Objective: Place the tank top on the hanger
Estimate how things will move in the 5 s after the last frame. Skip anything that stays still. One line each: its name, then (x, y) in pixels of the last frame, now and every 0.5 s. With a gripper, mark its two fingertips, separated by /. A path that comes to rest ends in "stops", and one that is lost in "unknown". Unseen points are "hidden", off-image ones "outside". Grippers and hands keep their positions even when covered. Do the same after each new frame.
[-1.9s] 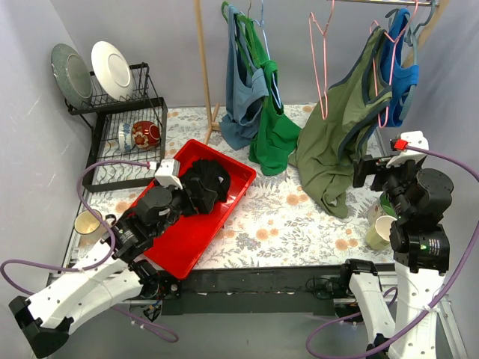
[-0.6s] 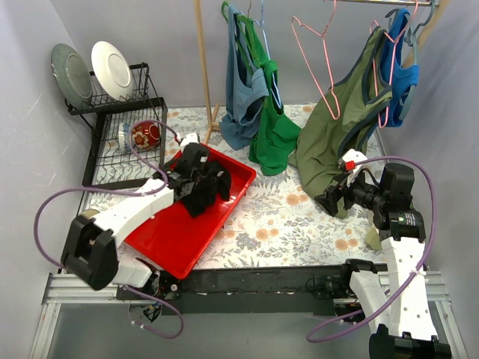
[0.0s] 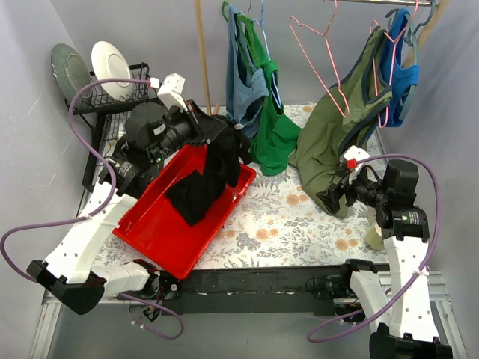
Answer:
black tank top: (212, 169) (248, 129) (274, 149) (269, 207) (268, 211) (267, 214) (267, 214) (268, 213) (268, 198) (267, 213) (266, 225)
robot's left gripper: (224, 123)/(225, 123) (243, 71)/(244, 71) (296, 88)/(296, 88) (285, 169)/(286, 169) (243, 191)/(258, 192) (225, 211)/(240, 212) (241, 225)/(256, 226) (246, 215)/(247, 215) (255, 170)/(256, 171) (232, 192)/(233, 192) (237, 229)/(238, 229)
robot's right gripper: (317, 192)/(335, 172) (318, 190)/(336, 169) (321, 188)/(342, 168) (326, 191)/(348, 171) (311, 222)/(319, 200) (283, 230)/(284, 211) (282, 223)/(284, 216) (292, 213)/(292, 213) (330, 160)/(330, 160) (350, 180)/(350, 180) (329, 233)/(331, 226)

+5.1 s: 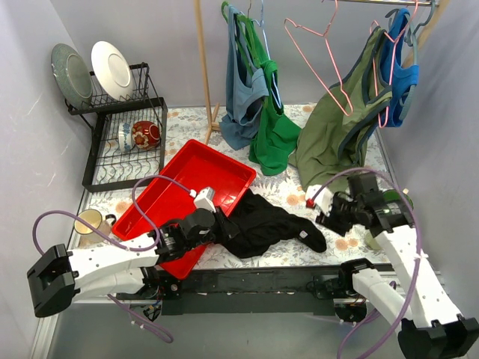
pink wire hanger: (323, 55) (323, 55) (322, 55) (322, 55) (320, 51) (322, 45) (319, 57) (316, 125) (307, 179) (300, 197) (299, 205)
robot's left gripper: (239, 228)/(240, 228) (232, 224)/(249, 222) (220, 221)/(238, 221) (215, 223)/(233, 222) (217, 223)/(235, 222) (220, 223)/(237, 222) (224, 225)/(242, 224) (239, 227)/(253, 226) (250, 238)/(254, 237) (231, 209)/(231, 209) (231, 205)/(233, 204)
robot's right gripper: (325, 226)/(330, 212) (321, 118)/(348, 100) (337, 81)/(356, 77) (328, 77)/(337, 75) (327, 75)/(327, 75) (332, 71)/(332, 71) (334, 80)/(334, 80) (341, 154)/(341, 154) (338, 203)/(338, 203) (333, 220)/(333, 220) (330, 222)/(330, 222)

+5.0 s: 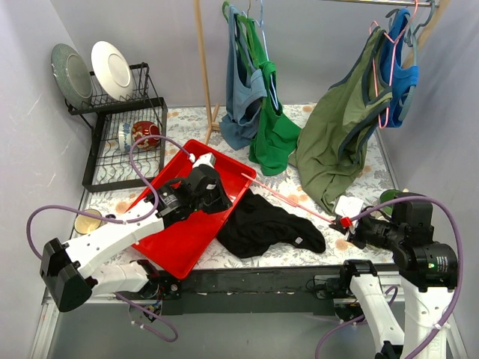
pink wire hanger: (299, 205) (301, 203) (302, 208) (302, 213) (295, 220) (289, 223) (288, 220) (288, 224) (284, 218) (277, 208) (270, 202)
robot's left gripper: (230, 203)/(231, 203) (235, 232)/(248, 232) (238, 224)/(251, 224) (238, 216)/(239, 216) (224, 197)/(225, 196) (228, 194)/(228, 194) (225, 195)/(225, 195) (223, 196)/(224, 196) (236, 199)/(237, 198) (229, 182)/(250, 184) (226, 186)/(238, 214)
robot's right gripper: (330, 222)/(330, 222) (337, 225)/(337, 225) (335, 229)/(335, 229) (332, 231)/(332, 231) (324, 236)/(324, 236) (321, 237)/(321, 237) (322, 234)/(322, 234) (321, 235)/(321, 235) (315, 230)/(315, 230) (304, 216)/(304, 216) (299, 210)/(299, 210)

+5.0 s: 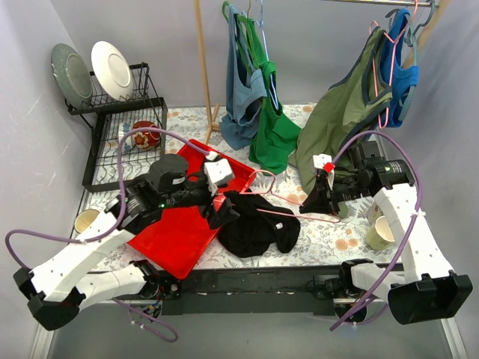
black tank top: (256, 225) (256, 225) (255, 225) (254, 225) (253, 225) (253, 223) (255, 221) (262, 214) stops
pink wire hanger: (270, 202) (266, 203) (254, 196) (245, 188) (242, 182) (235, 178) (232, 188) (235, 204) (235, 200) (238, 197) (247, 194)
robot's left gripper: (228, 186)/(239, 215) (246, 192)/(248, 202) (241, 203)/(241, 204) (230, 200)/(231, 201) (232, 191)/(233, 192) (223, 188)/(224, 188) (221, 201)/(221, 202) (224, 214)/(225, 215) (223, 209)/(224, 210) (225, 208)/(225, 208) (234, 201)/(235, 201)
robot's right gripper: (299, 209)/(299, 209) (297, 209)/(297, 209) (297, 205)/(297, 194) (299, 201)/(308, 176) (279, 224)/(288, 200) (288, 213)/(302, 192) (305, 184)/(305, 184) (309, 153)/(309, 153) (314, 155)/(314, 155) (315, 158)/(315, 158) (301, 165)/(301, 165)

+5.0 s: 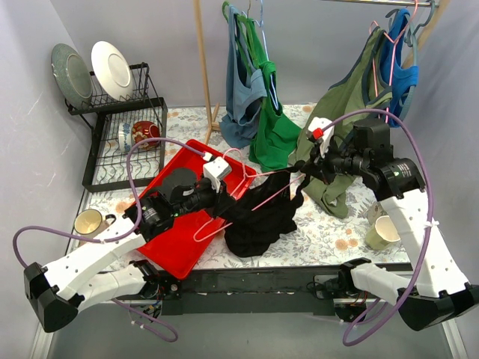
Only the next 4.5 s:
black tank top: (262, 213) (263, 215) (266, 218) (272, 218) (292, 212) (301, 162) (305, 115) (304, 114) (304, 120) (305, 118)
pink wire hanger: (248, 194) (253, 190) (265, 191) (280, 189) (318, 171) (332, 105) (334, 55) (331, 54) (332, 58) (333, 58)
robot's left gripper: (235, 199)/(236, 200) (240, 197)/(240, 198) (251, 195)/(252, 196) (257, 186)/(260, 194) (224, 157)/(243, 184) (201, 187)/(220, 210) (196, 195)/(215, 215) (196, 196)/(215, 214) (187, 168)/(213, 183) (170, 161)/(198, 171)
robot's right gripper: (301, 168)/(301, 168) (311, 189)/(322, 160) (307, 209)/(307, 183) (314, 201)/(314, 201) (350, 200)/(350, 200) (352, 128)/(352, 128) (341, 89)/(341, 89) (335, 90)/(335, 90) (343, 102)/(374, 90) (398, 124)/(447, 122)

